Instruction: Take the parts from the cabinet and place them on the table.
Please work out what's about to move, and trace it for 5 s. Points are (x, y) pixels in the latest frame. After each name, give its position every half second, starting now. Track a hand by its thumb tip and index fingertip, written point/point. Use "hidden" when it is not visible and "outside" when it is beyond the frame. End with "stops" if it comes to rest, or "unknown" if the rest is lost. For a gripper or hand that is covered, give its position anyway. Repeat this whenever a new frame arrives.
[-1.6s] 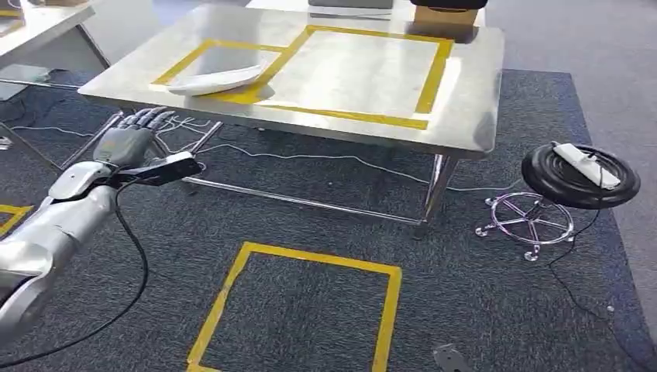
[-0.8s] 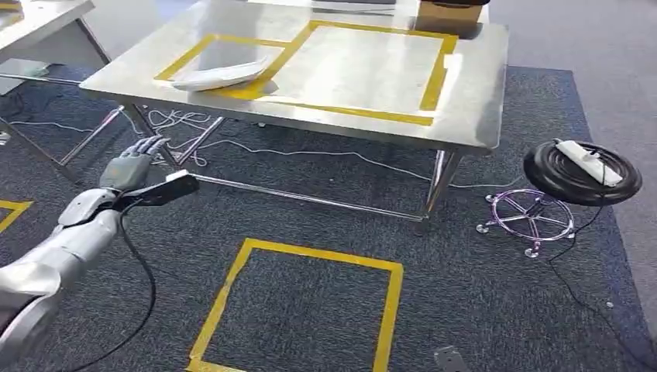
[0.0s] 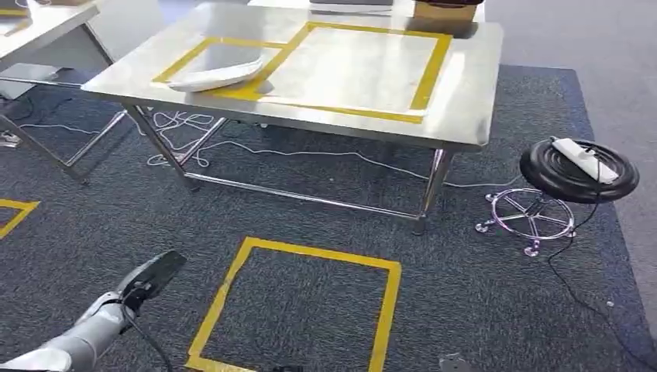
left robot hand: (164, 285)/(164, 263) (183, 314)/(186, 293) (203, 343)/(207, 322) (214, 369)/(223, 351) outside outside outside outside outside (199, 364)/(209, 341) (194, 362)/(203, 339)

